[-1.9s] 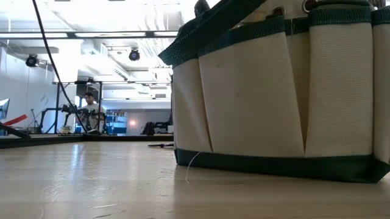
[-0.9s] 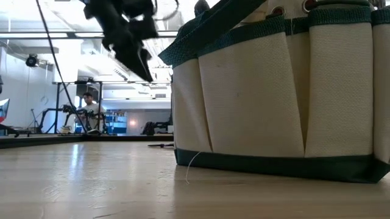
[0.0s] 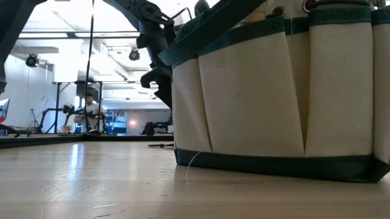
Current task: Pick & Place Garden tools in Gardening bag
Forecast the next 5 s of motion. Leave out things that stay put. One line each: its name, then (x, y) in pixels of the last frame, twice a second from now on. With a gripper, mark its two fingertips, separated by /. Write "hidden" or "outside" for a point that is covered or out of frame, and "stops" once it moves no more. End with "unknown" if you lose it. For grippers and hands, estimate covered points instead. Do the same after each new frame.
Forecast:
dark pruning shears: (172, 145) (172, 145) (172, 145) (170, 145) (167, 141) (159, 126) (152, 102) (157, 56) (173, 21) (185, 14) (197, 1)
robot's left gripper: (189, 115)/(182, 115) (192, 126)/(185, 127) (194, 139)/(187, 140) (192, 149)/(188, 149) (184, 147)/(183, 147) (171, 142)/(169, 142) (163, 103)/(162, 104) (169, 58)/(168, 58) (186, 20)/(184, 19) (204, 10)/(202, 8) outside
robot's right gripper: outside outside outside outside outside outside outside outside outside (267, 7)/(268, 9) (270, 14)/(272, 16)

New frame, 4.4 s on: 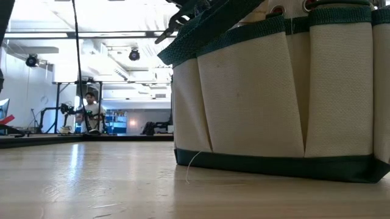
dark pruning shears: (182, 17) (197, 1) hidden hidden hidden hidden hidden hidden hidden hidden hidden
robot's left gripper: (201, 12)/(199, 11) outside outside outside outside (265, 18)/(263, 17) (257, 22)/(255, 20) (254, 19)/(252, 18) (252, 31)/(249, 30) (252, 34)/(248, 31) (254, 35)/(247, 30)
robot's right gripper: (266, 3)/(267, 5) (269, 11)/(270, 13) (271, 15)/(273, 17) (271, 15)/(272, 17) (272, 18)/(273, 20) stops

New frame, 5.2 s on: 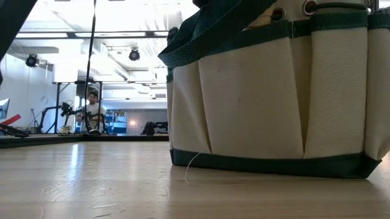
robot's left gripper: (255, 35)/(247, 30) (260, 19)/(253, 13) outside outside outside outside (115, 13)/(115, 12) (110, 39)/(110, 39) (113, 67)/(112, 67) (108, 91)/(108, 91) (103, 108)/(103, 108)
robot's right gripper: (273, 19)/(274, 21) (273, 19)/(274, 21) (273, 19)/(274, 21) (280, 27)/(281, 29) (301, 20)/(302, 22) outside (317, 14)/(317, 14) (318, 34)/(318, 34) (307, 65)/(307, 65) (303, 73)/(303, 73) (303, 73)/(303, 73)

